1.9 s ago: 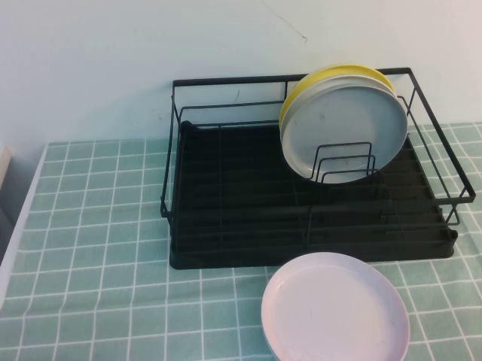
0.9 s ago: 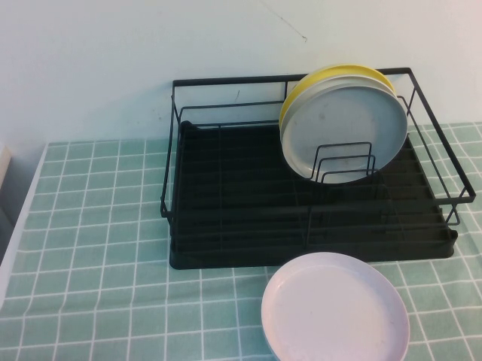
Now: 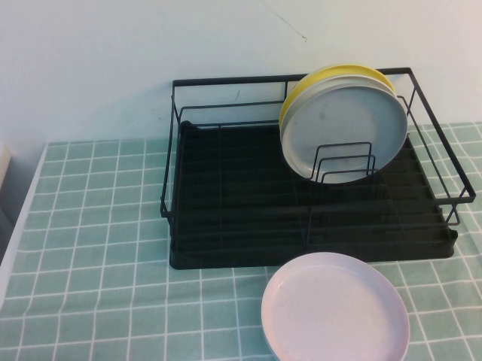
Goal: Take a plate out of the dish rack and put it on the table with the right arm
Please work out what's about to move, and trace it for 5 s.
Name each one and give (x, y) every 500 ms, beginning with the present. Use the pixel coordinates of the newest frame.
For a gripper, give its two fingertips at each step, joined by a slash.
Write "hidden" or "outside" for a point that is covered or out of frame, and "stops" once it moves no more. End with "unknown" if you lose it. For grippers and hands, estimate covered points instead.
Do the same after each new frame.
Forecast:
grey plate: (344, 135) (344, 135) (344, 135) (344, 135) (344, 135) (344, 135) (343, 135) (343, 125) (352, 93) (380, 62) (429, 170)
robot's right gripper: outside outside outside outside (452, 95)/(453, 94) (398, 108)/(412, 80) (385, 120)/(397, 100) (393, 100)/(394, 98) (404, 44)/(405, 43) outside outside

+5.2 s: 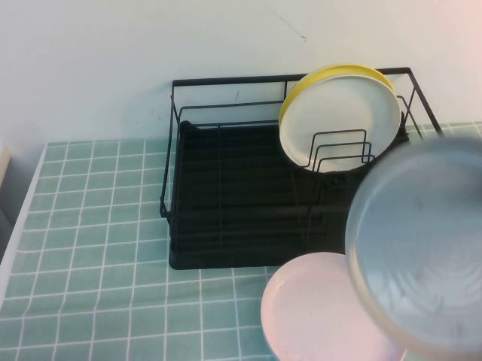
grey plate: (454, 250) (406, 309) (377, 302) (345, 304) (336, 312) stops
robot's right gripper: outside outside (449, 294)/(450, 294) (410, 289)/(411, 288) (404, 300)/(423, 295) (456, 270)/(457, 269) outside outside outside outside outside

